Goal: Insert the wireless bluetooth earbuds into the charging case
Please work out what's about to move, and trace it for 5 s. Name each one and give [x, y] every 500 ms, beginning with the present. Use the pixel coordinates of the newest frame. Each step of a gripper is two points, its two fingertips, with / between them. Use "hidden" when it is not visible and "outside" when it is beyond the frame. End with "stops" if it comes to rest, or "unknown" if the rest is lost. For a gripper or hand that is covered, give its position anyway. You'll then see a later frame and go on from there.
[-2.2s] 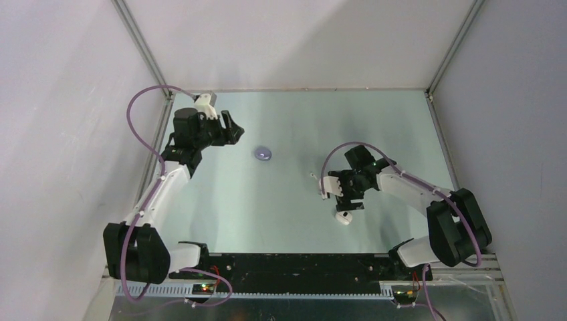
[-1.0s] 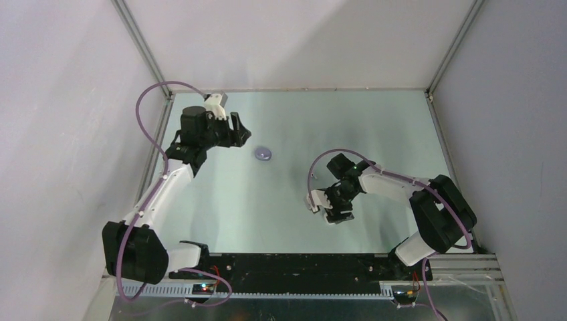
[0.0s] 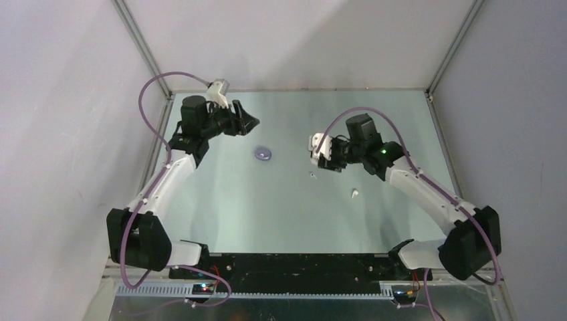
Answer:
white charging case: hidden [298, 116] [288, 109] [286, 110] [285, 120] [278, 141] [276, 142] [274, 141] [275, 137] stops
robot's left gripper: [247, 119]/[259, 121] [276, 103]/[282, 109] [285, 112]/[289, 117] [287, 115]/[289, 117] [284, 126]/[285, 130] [277, 141]/[277, 145] [276, 141]/[276, 146] [277, 139]/[278, 151] [278, 136]/[279, 144] stops
robot's right gripper: [318, 164]/[319, 151] [298, 125]/[302, 111] [287, 119]/[290, 105] [285, 120]/[289, 105] [300, 131]/[307, 106] [292, 149]/[293, 129] [281, 151]/[281, 137] [280, 143]/[280, 138] [281, 140]/[282, 135] [281, 139]/[281, 134] [283, 135]/[285, 125]

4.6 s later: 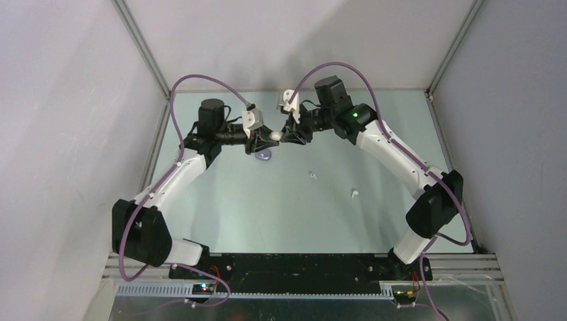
white charging case: [275, 136] [276, 134] [277, 132] [278, 130] [276, 130] [277, 130] [277, 129] [271, 128] [266, 128] stops
robot's left gripper: [279, 137]/[280, 143] [280, 137]/[280, 142] [279, 135]/[280, 140] [279, 131]/[280, 136] [278, 131]/[280, 136] [278, 135]/[279, 140] [279, 132]/[280, 136] [270, 134]/[272, 137] stops
robot's right gripper: [281, 139]/[282, 133] [285, 128]/[288, 118] [290, 124]/[294, 111] [286, 137]/[290, 120] [282, 132]/[285, 117] [283, 127]/[288, 113] [289, 128]/[294, 113] [326, 154]/[331, 147] [358, 192]/[360, 187] stops

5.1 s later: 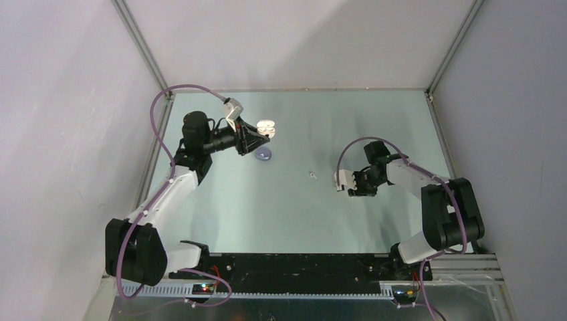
white charging case: [266, 129] [266, 130] [266, 130] [266, 131] [266, 132] [266, 132] [265, 133] [264, 134] [264, 134] [265, 137] [263, 145]
white earbud: hidden hidden [343, 194] [339, 193] [338, 192] [340, 192] hidden hidden hidden [338, 184] [339, 197]
robot's left gripper: [267, 134]/[269, 138] [267, 136]/[269, 139] [266, 136]/[269, 139] [266, 136]/[269, 139] [266, 137]/[269, 140] [267, 138]/[269, 141] [265, 139]/[268, 142] [265, 140]/[267, 143] [264, 140]/[266, 143] [264, 142]/[266, 147] [262, 149]/[263, 154]
robot's right gripper: [357, 195]/[355, 189] [355, 196]/[354, 189] [352, 198]/[352, 194] [342, 196]/[344, 194] [338, 196]/[345, 190] [344, 188]/[346, 180] [343, 199]/[340, 189] [342, 199]/[339, 190] [339, 193]/[338, 190] [340, 185]/[340, 181] [341, 197]/[341, 195]

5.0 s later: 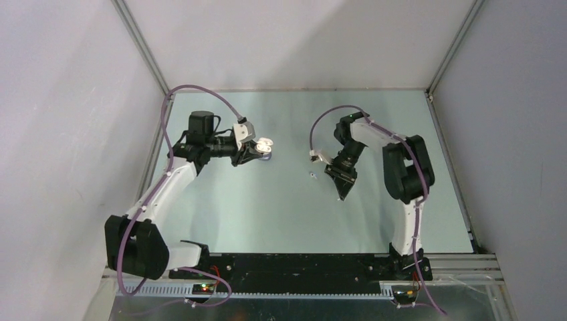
white charging case: [263, 145] [261, 147] [261, 147] [261, 149] [261, 145] [261, 143] [261, 143] [267, 140] [273, 136] [284, 132] [281, 131]
white earbud: [339, 199] [350, 202] [350, 194] [349, 193] [348, 192] [348, 192] [348, 192] hidden hidden hidden [294, 128]
robot's left gripper: [262, 149]/[263, 154] [259, 150]/[261, 155] [259, 151]/[261, 156] [259, 152]/[261, 157] [259, 149]/[261, 154] [259, 148]/[261, 152] [258, 148]/[260, 153] [258, 148]/[260, 153] [271, 144]/[273, 148] [285, 134]/[288, 138] [281, 135]/[284, 140]
robot's right gripper: [342, 198]/[342, 197] [350, 202]/[351, 201] [348, 193]/[351, 191] [350, 181]/[354, 179] [351, 197]/[354, 192] [351, 200]/[357, 196] [350, 195]/[354, 194] [350, 186]/[352, 184] [335, 151]/[335, 147] [309, 124]/[309, 120] [299, 130]/[299, 127]

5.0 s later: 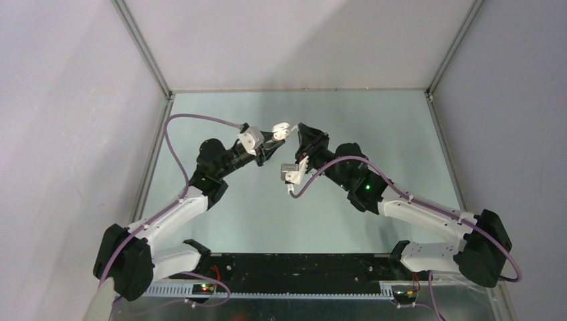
white charging case: [281, 131] [282, 127] [283, 127] [284, 128] [285, 127] [285, 126] [281, 133] [281, 140] stops
robot's left gripper: [281, 134]/[285, 139] [283, 129]/[286, 134] [284, 129]/[287, 134] [285, 131]/[288, 136] [286, 131]/[290, 135] [286, 129]/[290, 133] [281, 135]/[283, 140] [283, 145]/[284, 150] stops
robot's right gripper: [298, 128]/[298, 125] [297, 121]/[297, 118] [297, 123]/[296, 121] [296, 125]/[295, 123] [295, 128]/[294, 126] [300, 137]/[289, 124] [321, 128]/[323, 99] [300, 150]/[301, 130] [292, 153]/[293, 133] [291, 150]/[293, 132] [288, 147]/[291, 130]

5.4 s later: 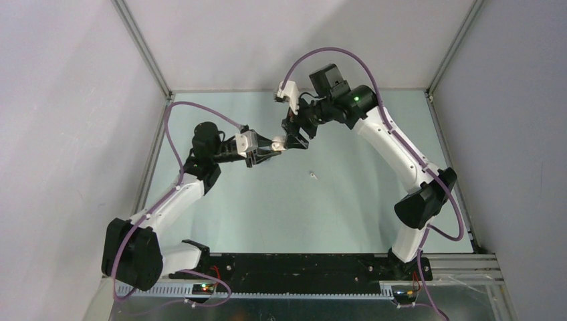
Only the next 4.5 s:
white charging case: [279, 144] [268, 136] [253, 134] [246, 136] [244, 136] [244, 136] [245, 135] [268, 115] [280, 111] [283, 112]
white earbud: [313, 175] [313, 175] [313, 175] [313, 175] [313, 175] [313, 175] [313, 175] [312, 114] [294, 102] [283, 104]
robot's left gripper: [281, 145]/[282, 151] [276, 141]/[277, 146] [252, 138]/[255, 142] [246, 141]/[250, 145] [245, 141]/[248, 144] [245, 141]/[248, 144] [246, 141]/[249, 144] [266, 123]/[268, 127] [284, 115]/[285, 120] [286, 116]/[287, 121]
robot's right gripper: [285, 146]/[290, 128] [309, 134]/[313, 122] [311, 160]/[314, 155] [307, 171]/[312, 166] [308, 176]/[312, 172] [311, 176]/[314, 173] [312, 173]/[312, 173] [321, 102]/[321, 102] [290, 104]/[290, 104] [282, 104]/[282, 104]

